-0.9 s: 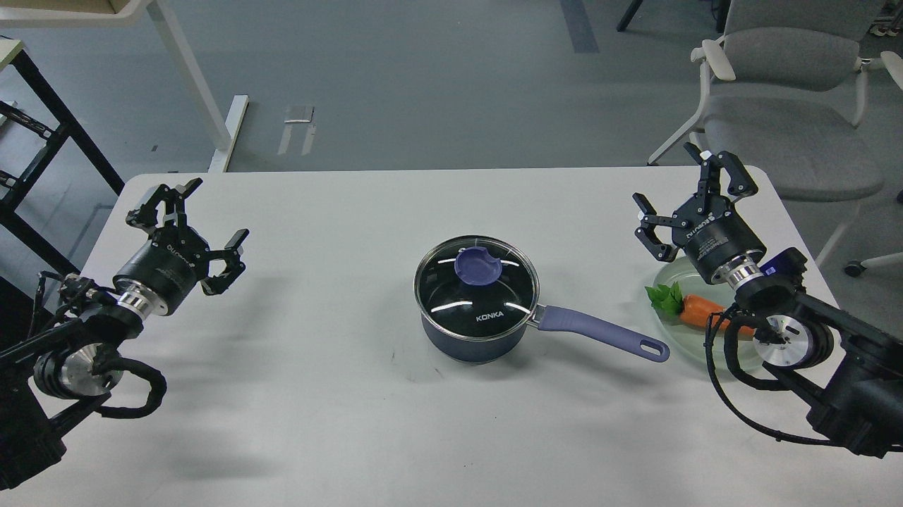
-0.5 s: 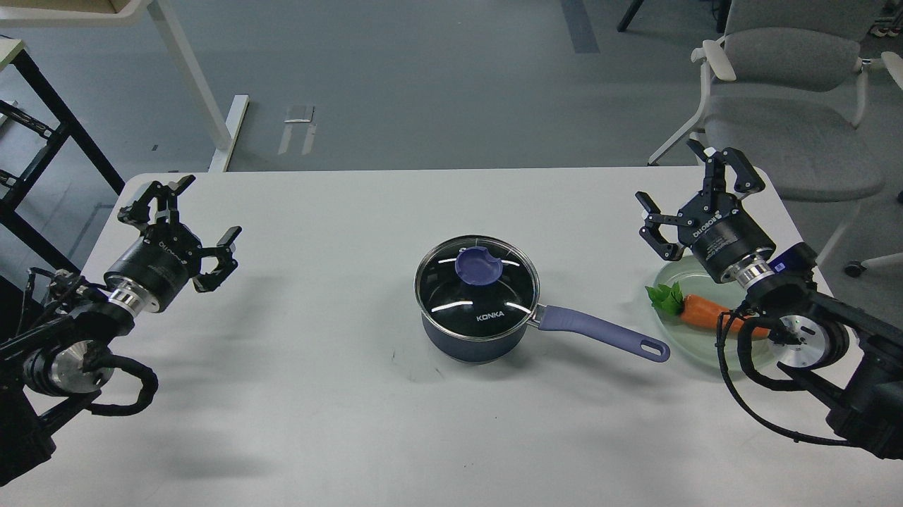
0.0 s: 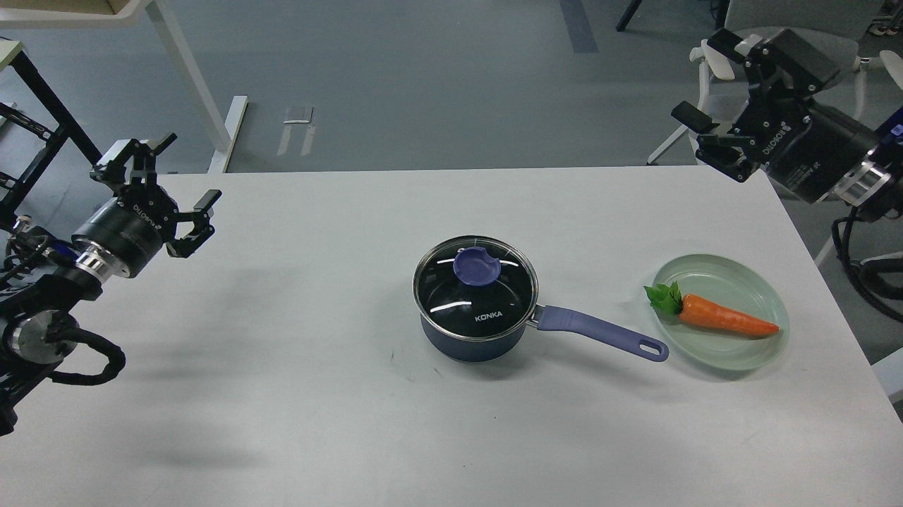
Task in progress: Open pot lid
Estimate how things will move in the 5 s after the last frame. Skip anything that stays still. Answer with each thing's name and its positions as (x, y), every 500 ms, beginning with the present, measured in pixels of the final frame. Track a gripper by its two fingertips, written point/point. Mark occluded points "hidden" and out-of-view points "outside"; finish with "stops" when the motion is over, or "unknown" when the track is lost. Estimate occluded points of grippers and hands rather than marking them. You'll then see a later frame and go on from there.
glass pot lid with purple knob: (477, 287) (477, 287) (477, 287) (477, 287) (477, 287) (477, 287) (477, 287) (477, 287) (475, 287) (444, 274) (362, 241)
robot's left gripper: (171, 137)/(214, 189) (182, 115)/(222, 170) (188, 114)/(228, 169) (191, 113)/(231, 168) (200, 114)/(239, 169) (331, 117)/(324, 156) (483, 238)/(455, 188) (499, 286)/(479, 229) (482, 298)/(464, 251) (488, 282)/(479, 259) (400, 223)/(388, 199)
robot's right gripper: (713, 41)/(679, 108) (557, 270)/(588, 243) (603, 361)/(625, 313) (608, 368)/(621, 335) (602, 355)/(609, 337) stops

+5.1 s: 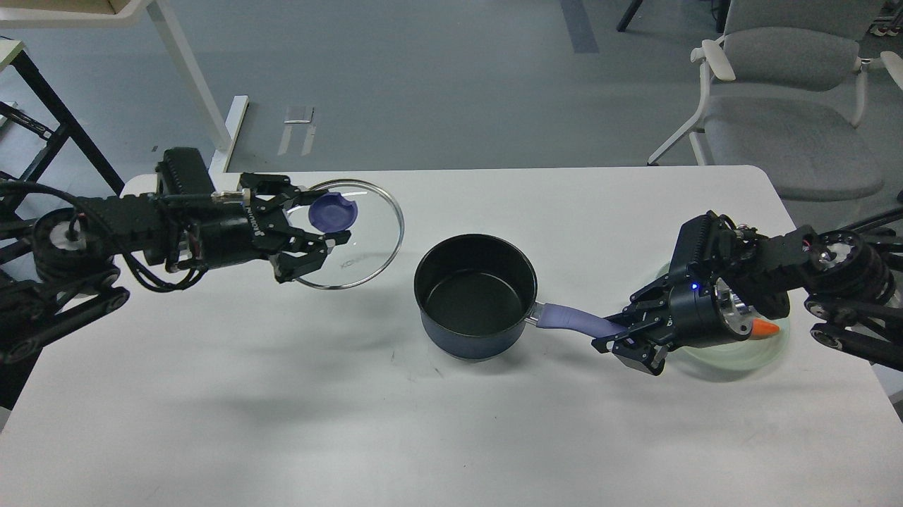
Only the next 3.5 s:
glass pot lid with purple knob: (343, 234) (258, 302) (236, 321) (237, 328) stops
robot's left gripper: (348, 232)/(336, 208) (263, 301)/(249, 280) (245, 321)/(223, 293) (246, 334)/(213, 292) (246, 202)/(213, 215) (210, 109)/(223, 165) (216, 93)/(247, 151) (245, 151)/(283, 202)
robot's right gripper: (600, 351)/(607, 335) (599, 351)/(606, 334) (600, 351)/(606, 334) (598, 352)/(605, 334) (598, 362)/(615, 319) (587, 285)/(616, 249) (621, 74)/(634, 113) (658, 109)/(632, 163)

